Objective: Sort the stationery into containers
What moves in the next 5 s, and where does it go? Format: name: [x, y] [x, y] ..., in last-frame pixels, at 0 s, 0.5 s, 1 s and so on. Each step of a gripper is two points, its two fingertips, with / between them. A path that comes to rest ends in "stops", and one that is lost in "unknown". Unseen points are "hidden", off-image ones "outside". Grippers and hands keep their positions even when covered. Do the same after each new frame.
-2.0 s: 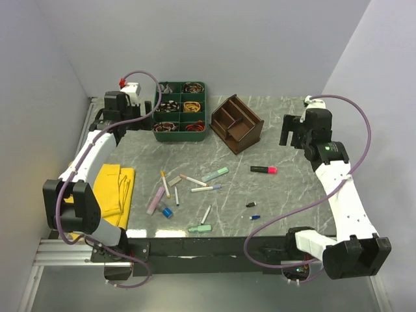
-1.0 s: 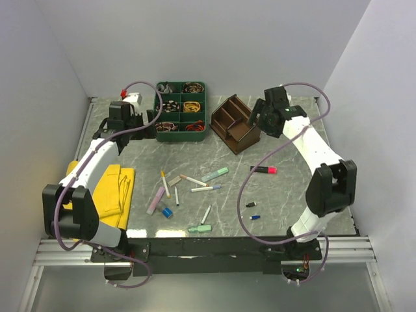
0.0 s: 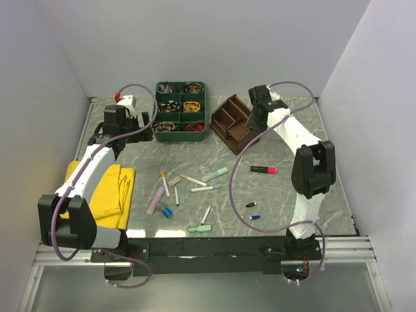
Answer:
translucent highlighter with green cap: [215, 174] [215, 174] [215, 174] [215, 174] [215, 174] [215, 174] [215, 174] [215, 174] [215, 174] [214, 169] [220, 127]
robot's left gripper: [130, 134]/[152, 132] [132, 136]/[153, 134] [133, 135]/[154, 133] [134, 133]/[155, 132] [143, 128]/[163, 131] [206, 149]/[216, 167] [221, 162]/[227, 177] [219, 166]/[225, 179] [222, 167]/[226, 176] [224, 169]/[225, 172] [221, 110]/[224, 114]
robot's right gripper: [252, 128]/[258, 130] [265, 124]/[265, 124] [255, 118]/[256, 118] [250, 120]/[251, 120] [258, 137]/[270, 134] [267, 150]/[277, 142] [281, 136]/[296, 134] [283, 132]/[297, 132] [282, 134]/[296, 134] [282, 136]/[295, 136] [283, 130]/[296, 131]

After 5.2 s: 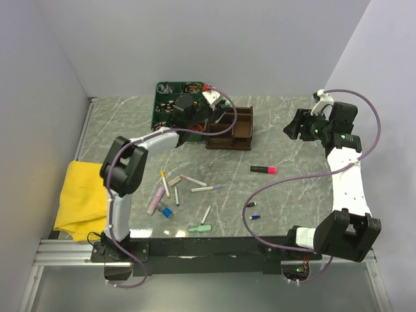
translucent highlighter with green cap: [222, 112] [220, 104] [217, 114] [215, 120] [213, 122] hidden [213, 122] stops
black highlighter with pink cap: [263, 170] [263, 170] [263, 170] [263, 170] [263, 170] [263, 170] [263, 170] [263, 170] [263, 170] [262, 170] [255, 165]
robot's left gripper: [227, 102]/[229, 106] [226, 93]/[228, 96] [222, 107]/[225, 110] [218, 104]/[225, 112] [257, 105]/[259, 122] [261, 155]/[258, 170] [264, 166]/[263, 176] [270, 162]/[270, 173] [272, 166]/[273, 175] [272, 170]/[273, 175] [262, 155]/[262, 157]
robot's right gripper: [285, 129]/[298, 129] [286, 131]/[299, 131] [286, 131]/[299, 131] [285, 131]/[298, 131] [300, 124]/[313, 129] [318, 124]/[331, 132] [314, 126]/[327, 133] [311, 131]/[324, 138] [308, 135]/[321, 142] [307, 136]/[320, 143] [310, 131]/[324, 137]

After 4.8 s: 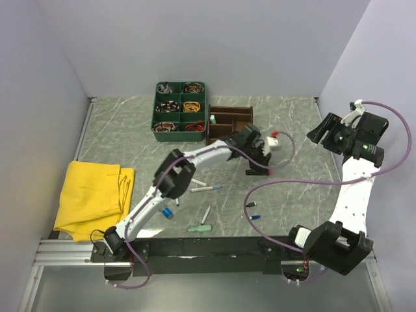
black highlighter with pink cap: [259, 172] [248, 151] [237, 129] [226, 108] [225, 108] [219, 112] [216, 120] stops
robot's left gripper: [268, 171]/[269, 173] [256, 104]/[257, 109] [237, 108]/[238, 111] [234, 106]/[235, 110] [232, 108]/[233, 111] [226, 111]/[226, 114] [219, 110]/[221, 117] [209, 104]/[212, 115] [171, 147]/[182, 155] [157, 174]/[169, 177] [155, 185]/[167, 187]
robot's right gripper: [309, 134]/[322, 141] [309, 126]/[322, 132] [302, 124]/[316, 128] [297, 122]/[311, 126] [295, 120]/[310, 123] [290, 121]/[305, 123] [287, 122]/[303, 124] [278, 119]/[292, 120] [270, 123]/[283, 123] [264, 126]/[276, 127] [264, 126]/[276, 127]

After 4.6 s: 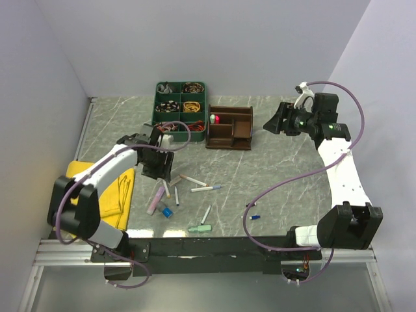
lilac highlighter: [156, 201] [156, 201] [156, 201] [156, 201] [156, 201] [163, 192] [190, 161] [218, 130] [226, 118] stops
robot's left gripper: [157, 178]/[170, 180] [156, 187]/[168, 189] [157, 189]/[169, 192] [155, 184]/[166, 188] [155, 187]/[165, 191] [157, 189]/[164, 192] [164, 179]/[166, 180] [220, 111]/[222, 112] [236, 103]/[237, 106] [233, 104]/[234, 106] [225, 111]/[226, 113]
robot's right gripper: [264, 126]/[276, 127] [264, 126]/[275, 127] [264, 126]/[275, 127] [263, 127]/[275, 128] [263, 127]/[275, 128] [263, 127]/[275, 128] [265, 124]/[277, 125] [268, 123]/[282, 122] [270, 123]/[284, 122] [270, 126]/[284, 125] [270, 126]/[283, 126]

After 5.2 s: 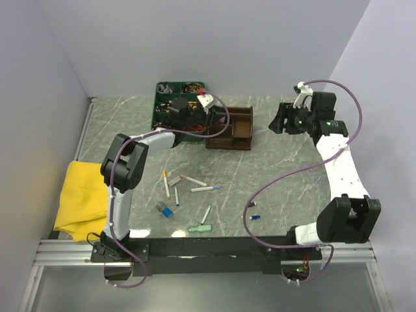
robot's left gripper: [222, 109]/[225, 115] [215, 99]/[221, 107] [192, 149]/[198, 157] [179, 168]/[184, 178] [157, 166]/[167, 174] [161, 177]/[168, 181] [168, 177]/[176, 183] [175, 173]/[182, 179] [187, 170]/[193, 176] [146, 148]/[157, 148] [105, 154]/[121, 148]
robot's right gripper: [269, 126]/[283, 126] [268, 125]/[281, 124] [265, 134]/[279, 130] [258, 154]/[270, 146] [249, 148]/[260, 142] [247, 153]/[257, 146] [251, 158]/[262, 151] [253, 161]/[265, 154] [255, 160]/[267, 153] [227, 164]/[235, 149] [191, 175]/[193, 167]

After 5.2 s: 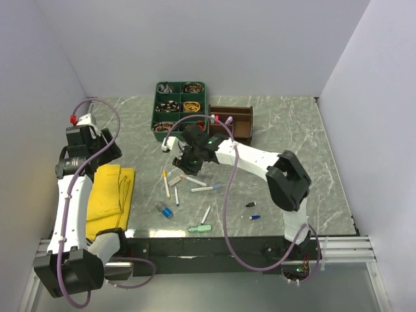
white marker with peach cap: [193, 180] [193, 180] [193, 180] [194, 180] [202, 161] [210, 144] [214, 138] [217, 133] [219, 134] stops
robot's left gripper: [104, 156]/[119, 150] [104, 160]/[119, 153] [105, 160]/[120, 153] [106, 159]/[122, 152] [109, 156]/[124, 149] [121, 152]/[134, 148] [122, 149]/[135, 146] [122, 147]/[134, 144] [122, 146]/[134, 143] [127, 145]/[141, 144] [178, 161]/[186, 170]
robot's right gripper: [186, 174]/[188, 167] [183, 180]/[185, 174] [185, 180]/[186, 177] [185, 180]/[186, 177] [189, 169]/[189, 168] [212, 132]/[212, 130] [208, 127]/[209, 126] [211, 127]/[211, 125] [212, 131]/[213, 125] [213, 138]/[214, 131] [237, 143]/[242, 140]

